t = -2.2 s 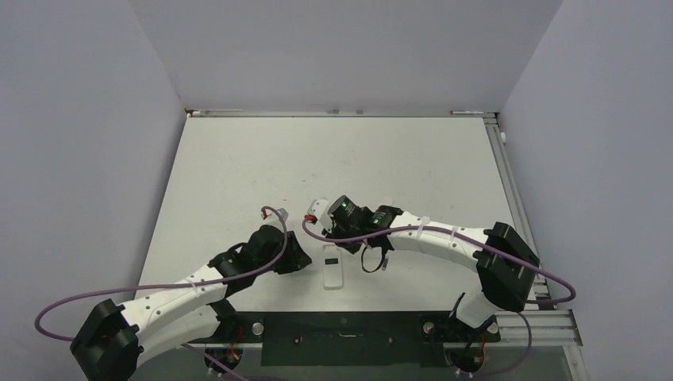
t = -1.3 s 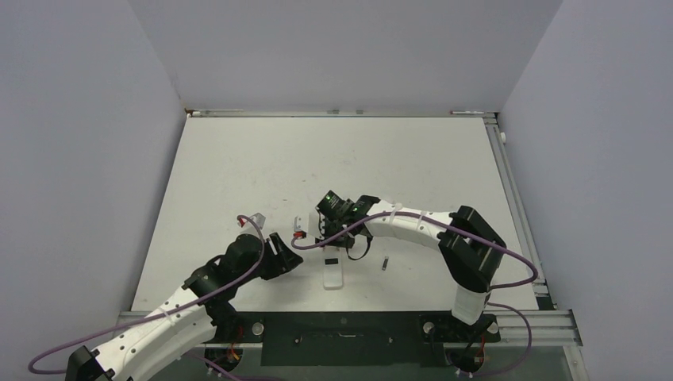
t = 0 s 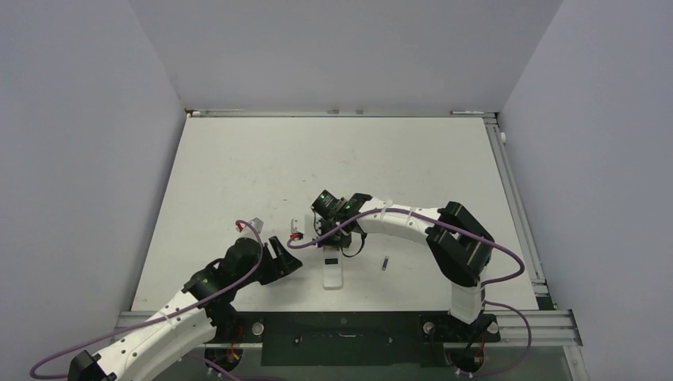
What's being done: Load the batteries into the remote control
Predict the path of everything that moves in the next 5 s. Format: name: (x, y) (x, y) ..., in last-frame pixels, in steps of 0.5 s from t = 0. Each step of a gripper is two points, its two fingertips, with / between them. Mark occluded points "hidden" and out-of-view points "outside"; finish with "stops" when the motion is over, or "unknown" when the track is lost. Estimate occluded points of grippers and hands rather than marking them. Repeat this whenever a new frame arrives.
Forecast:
robot's left gripper: (285, 269)/(300, 263) (285, 270)/(300, 264) (285, 271)/(300, 264) (286, 272)/(301, 265) (286, 272)/(301, 265) (287, 272)/(303, 264) (291, 271)/(307, 264) (302, 256)/(310, 252) (311, 246)/(317, 243) (317, 245)/(322, 243) (320, 244)/(324, 242)
robot's right gripper: (336, 246)/(336, 242) (335, 248)/(335, 243) (334, 248)/(334, 243) (334, 248)/(334, 243) (332, 248)/(331, 240) (331, 240)/(331, 232) (337, 236)/(341, 226) (354, 225)/(362, 220) (346, 226)/(354, 223) (344, 232)/(351, 231) (342, 240)/(349, 239)

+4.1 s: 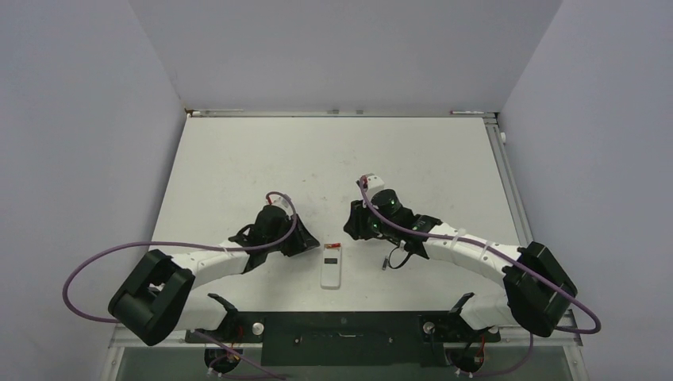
robot's right gripper: (345, 228)/(353, 225) (344, 233)/(351, 231) (341, 241)/(348, 239) (340, 241)/(347, 239) (339, 244)/(345, 243) (337, 242)/(342, 242) (336, 243)/(340, 242) (335, 243)/(338, 242) stops

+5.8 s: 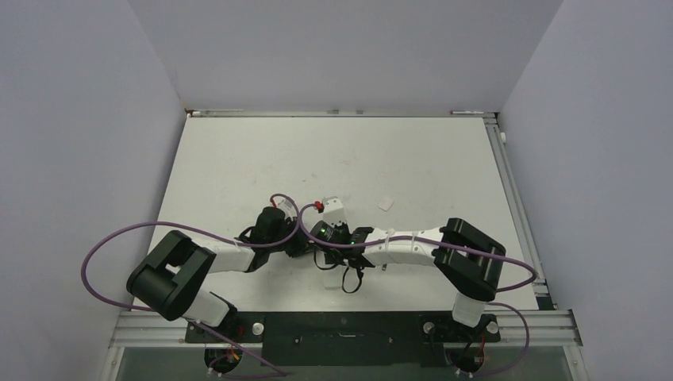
robot's left gripper: (320, 245)/(322, 245) (320, 246)/(322, 245) (322, 242)/(324, 241) (322, 243)/(324, 242) (323, 243)/(325, 242) (324, 242)/(326, 241) (326, 242)/(329, 241) (324, 243)/(330, 241) (310, 242)/(321, 239) (303, 247)/(314, 243) (302, 249)/(313, 245)
robot's right gripper: (329, 244)/(338, 241) (331, 246)/(341, 240) (330, 250)/(338, 242) (333, 253)/(340, 246) (334, 253)/(339, 249) (336, 254)/(339, 250) (335, 256)/(338, 253) (332, 253)/(338, 246) (330, 257)/(337, 251) (331, 257)/(335, 254) (338, 256)/(340, 254)

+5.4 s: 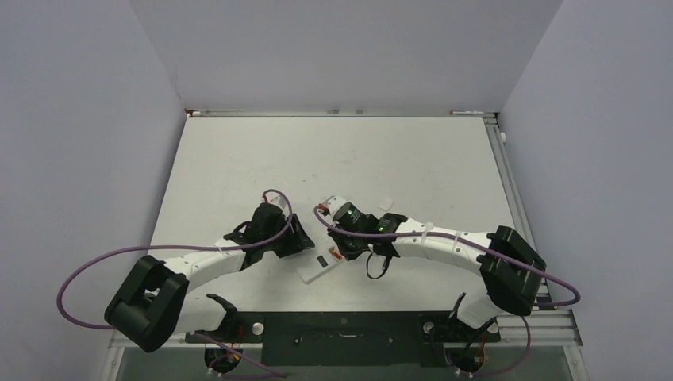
white remote control: (321, 264) (321, 264) (321, 264) (320, 266) (319, 267) (319, 267) (319, 268) (320, 269) (329, 267) (344, 263) (373, 248)
red and orange battery: (335, 253) (335, 253) hidden hidden (332, 253) hidden hidden (333, 254) hidden (355, 242) (377, 229)
robot's left gripper: (302, 248)/(313, 244) (301, 248)/(312, 244) (301, 250)/(312, 246) (301, 250)/(313, 246) (300, 249)/(311, 245) (297, 250)/(310, 245) (297, 263)/(312, 258) (305, 270)/(328, 271) (308, 270)/(329, 275) (320, 276)/(335, 279) (385, 248)/(382, 244)
robot's right gripper: (341, 252)/(345, 249) (339, 258)/(347, 251) (337, 260)/(344, 254) (337, 258)/(340, 255) (336, 242)/(339, 240) (328, 251)/(341, 241) (338, 265)/(354, 258) (344, 266)/(360, 261) (347, 264)/(363, 259) (359, 253)/(375, 248) (381, 210)/(397, 208)

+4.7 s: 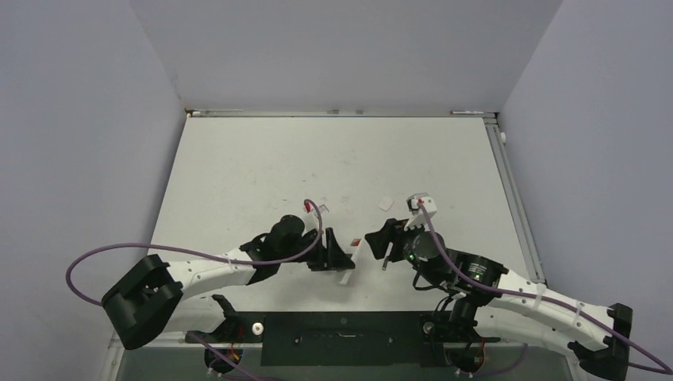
white remote control: (349, 261) (368, 244) (352, 232) (342, 238) (339, 266) (337, 269) stops
red and orange battery: (355, 242) (375, 238) (371, 266) (368, 281) stops
robot's left gripper: (345, 266)/(354, 265) (388, 237)/(382, 231) (350, 218)/(342, 212) (323, 260)/(337, 259) (326, 274)/(342, 279) (309, 264)/(338, 280) (303, 259)/(332, 271) (296, 260)/(325, 270) (295, 261)/(324, 271) (295, 261)/(324, 270) (298, 256)/(327, 259)
robot's right gripper: (366, 236)/(383, 232) (386, 197)/(401, 196) (389, 212)/(407, 210) (390, 230)/(415, 226) (388, 251)/(408, 249) (384, 252)/(408, 250) (393, 257)/(396, 257) (382, 270)/(385, 269) (373, 252)/(377, 251) (370, 239)/(384, 237) (380, 255)/(392, 253)

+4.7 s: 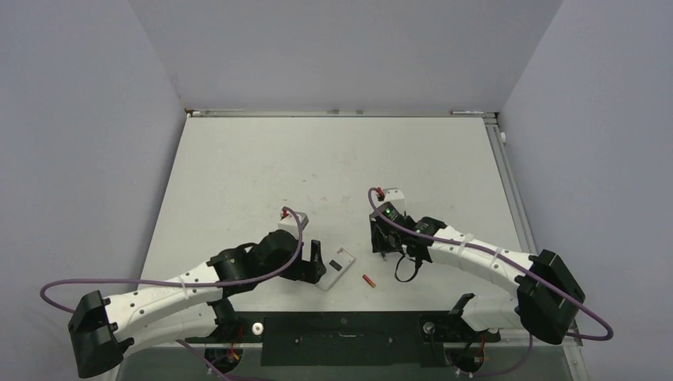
dark grey battery: (384, 255) hidden hidden hidden hidden hidden hidden hidden hidden hidden (341, 251)
robot's left gripper: (296, 262)/(325, 269) (301, 253)/(329, 255) (306, 250)/(333, 249) (317, 250)/(338, 246) (321, 270)/(340, 263) (315, 267)/(334, 260) (309, 249)/(326, 242) stops
robot's right gripper: (376, 243)/(390, 241) (380, 258)/(390, 255) (382, 256)/(386, 255) (366, 251)/(369, 249) (363, 255)/(366, 253) (358, 252)/(361, 249) (353, 251)/(354, 248) (347, 254)/(348, 250) (344, 251)/(345, 246) (344, 251)/(346, 246) (341, 248)/(344, 241)

